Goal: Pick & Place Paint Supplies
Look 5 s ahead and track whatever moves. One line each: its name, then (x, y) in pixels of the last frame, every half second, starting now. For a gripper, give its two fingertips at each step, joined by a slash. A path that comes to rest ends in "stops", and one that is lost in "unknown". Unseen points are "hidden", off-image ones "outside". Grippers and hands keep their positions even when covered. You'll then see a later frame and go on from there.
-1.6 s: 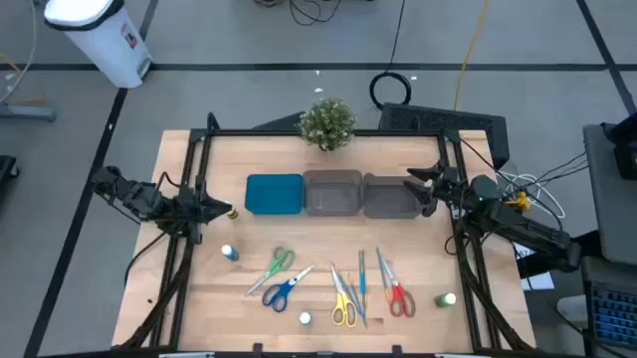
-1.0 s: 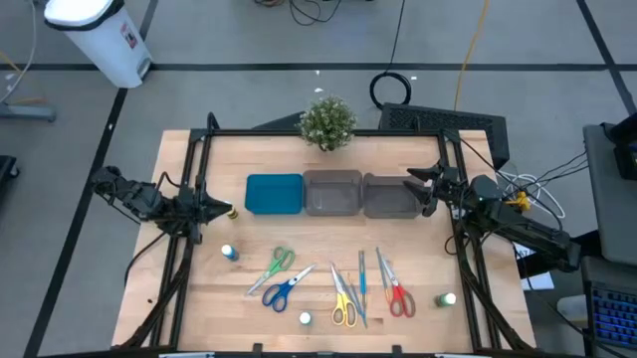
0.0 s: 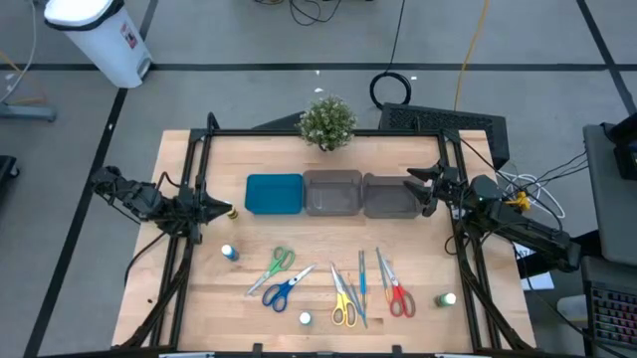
robot's right gripper: (402, 184)/(405, 174) (402, 184)/(405, 174) (402, 184)/(405, 174) (402, 184)/(405, 174) (402, 184)/(405, 174) (402, 184)/(405, 174) (402, 184)/(405, 174) (403, 182)/(406, 173) (418, 178)/(412, 173) (410, 249)/(400, 231) (367, 281)/(365, 256)

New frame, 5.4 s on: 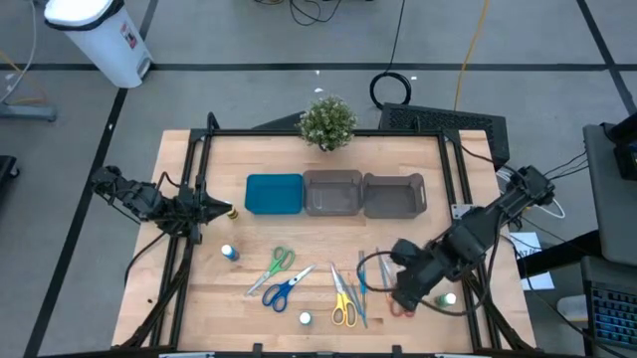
green glue stick: (445, 299) hidden hidden hidden hidden hidden hidden (426, 289) (404, 259) (374, 223) (348, 219)
robot's right gripper: (405, 294)/(416, 279) (442, 290)/(457, 279) (445, 296)/(458, 284) (445, 302)/(457, 290) (450, 304)/(460, 295) (447, 302)/(454, 295) (447, 303)/(453, 297) (443, 298)/(448, 293) (411, 259)/(415, 253) (385, 221)/(389, 216) (364, 210)/(364, 203)

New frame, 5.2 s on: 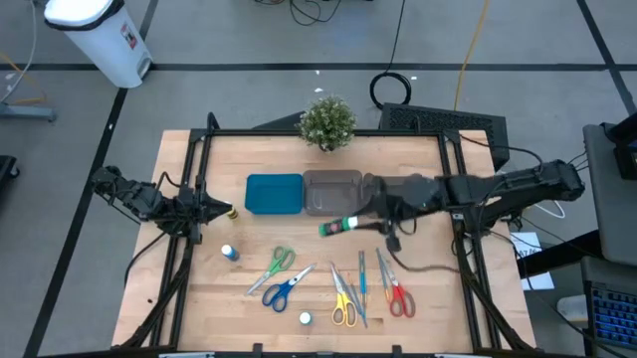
green glue stick: (338, 226) (333, 232) (330, 231) (320, 229) (311, 233) (311, 236) (316, 235) (321, 235) (321, 218) (321, 213) (325, 214)
robot's left gripper: (233, 206)/(232, 209) (224, 194)/(224, 196) (217, 176)/(217, 178) (256, 198)/(259, 213) (299, 222)/(301, 242) (310, 227)/(312, 245) (311, 232)/(312, 240) (322, 229)/(322, 238) (329, 217)/(327, 226) stops
robot's right gripper: (353, 225)/(352, 217) (348, 232)/(347, 224) (347, 231)/(346, 222) (333, 228)/(332, 220) (323, 235)/(323, 227) (324, 238)/(324, 229) (327, 240)/(327, 231) (349, 228)/(351, 214) (336, 225)/(337, 207) (312, 226)/(313, 205) (312, 217)/(313, 210)

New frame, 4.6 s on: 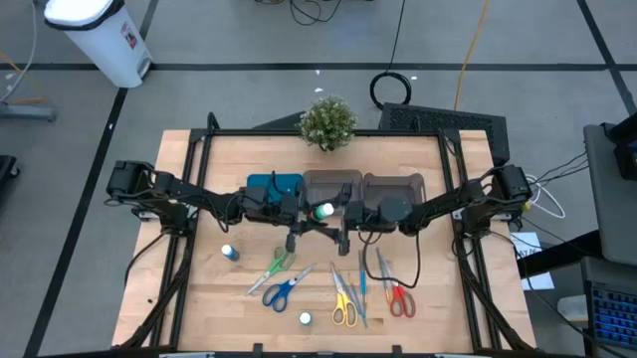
green glue stick: (321, 213) (325, 214) (329, 216) (332, 218) (328, 221) (323, 213) (297, 184) (285, 181) (291, 183) stops
robot's left gripper: (329, 215)/(328, 224) (329, 216)/(328, 227) (308, 208)/(307, 233) (329, 201)/(328, 227) (332, 210)/(330, 230) (331, 211)/(331, 220) (296, 173)/(298, 182) (276, 171)/(280, 177) (291, 176)/(294, 182) (294, 176)/(299, 184) (294, 170)/(303, 185)
robot's right gripper: (311, 224)/(313, 204) (312, 218)/(313, 211) (330, 221)/(330, 214) (325, 223)/(326, 216) (324, 225)/(325, 217) (325, 225)/(325, 217) (332, 226)/(333, 209) stops

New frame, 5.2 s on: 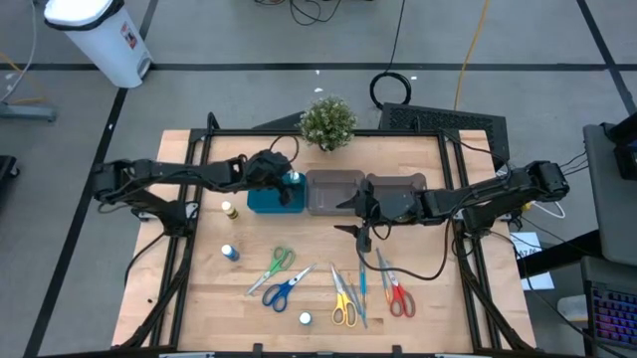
robot's left gripper: (292, 167)/(301, 183) (267, 161)/(276, 178) (239, 164)/(246, 181) (231, 168)/(235, 185) (232, 168)/(236, 186) (232, 168)/(236, 187) (241, 187)/(243, 204) (215, 203)/(223, 220) (216, 202)/(224, 217) (219, 202)/(226, 216) (223, 203)/(229, 212)
robot's right gripper: (334, 225)/(336, 207) (334, 225)/(336, 207) (353, 220)/(354, 202) (390, 212)/(390, 194) (402, 196)/(406, 181) (398, 218)/(398, 202) (395, 224)/(395, 207) stops

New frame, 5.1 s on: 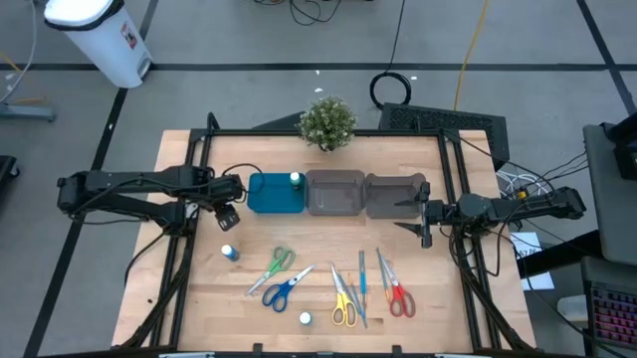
yellow glue stick: hidden hidden hidden hidden hidden (243, 201) (245, 199) (247, 194) (246, 186) (247, 183) (251, 182)
robot's left gripper: (223, 203)/(229, 211) (223, 204)/(228, 211) (222, 203)/(226, 209) (224, 198)/(228, 204) (223, 183)/(228, 190) (229, 186)/(232, 193) (237, 190)/(240, 197) (238, 186)/(241, 194) (237, 178)/(240, 185) (240, 175)/(243, 182) (244, 173)/(248, 181)

